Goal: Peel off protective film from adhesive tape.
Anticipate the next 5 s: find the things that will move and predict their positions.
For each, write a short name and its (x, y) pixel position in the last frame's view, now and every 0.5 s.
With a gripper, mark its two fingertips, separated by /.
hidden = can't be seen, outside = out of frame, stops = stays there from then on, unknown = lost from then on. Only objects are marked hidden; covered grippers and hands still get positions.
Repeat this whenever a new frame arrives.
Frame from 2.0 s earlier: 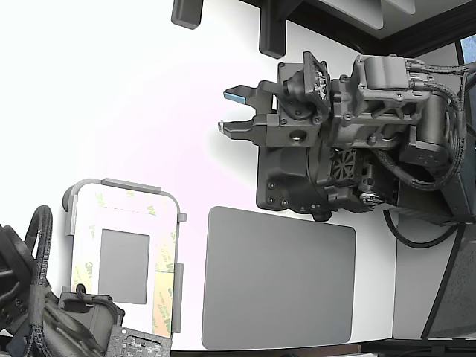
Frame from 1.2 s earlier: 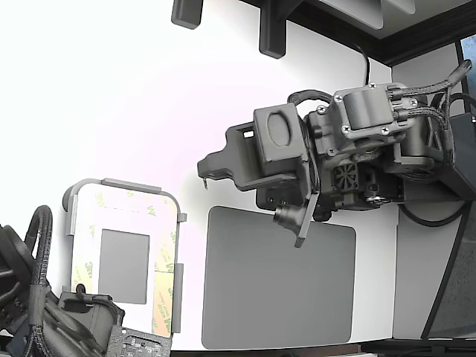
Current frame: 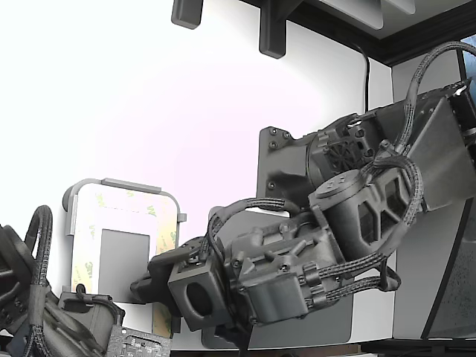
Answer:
right gripper: (136, 289)/(132, 289) (139, 307)/(135, 308) (138, 315)/(134, 316) (138, 317)/(134, 318) (139, 319)/(135, 320) (140, 318)/(135, 319) (141, 318)/(136, 319) (142, 318)/(137, 319) (142, 318)/(138, 320) (140, 321)/(135, 324) (138, 320)/(133, 322)

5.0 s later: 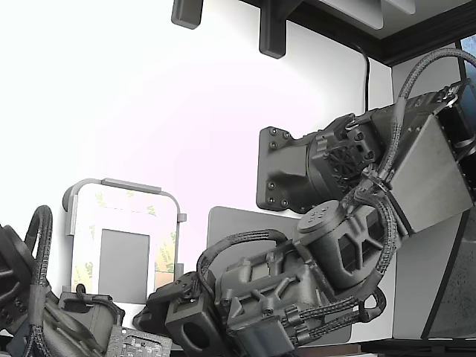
right gripper: (138, 320)/(133, 322) (138, 320)/(134, 321) (140, 320)/(135, 321) (143, 321)/(138, 323) (144, 322)/(140, 324) (146, 322)/(141, 324) (149, 321)/(145, 322) (150, 321)/(145, 322) (148, 318)/(144, 320) (146, 315)/(142, 317) (145, 312)/(141, 314)

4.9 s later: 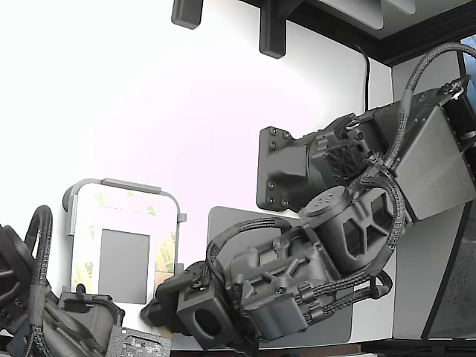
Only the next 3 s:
right gripper: (145, 313)/(141, 315) (145, 309)/(141, 310) (151, 298)/(147, 302) (184, 260)/(181, 265) (226, 197)/(224, 171) (234, 123)/(232, 126) (226, 93)/(223, 125)

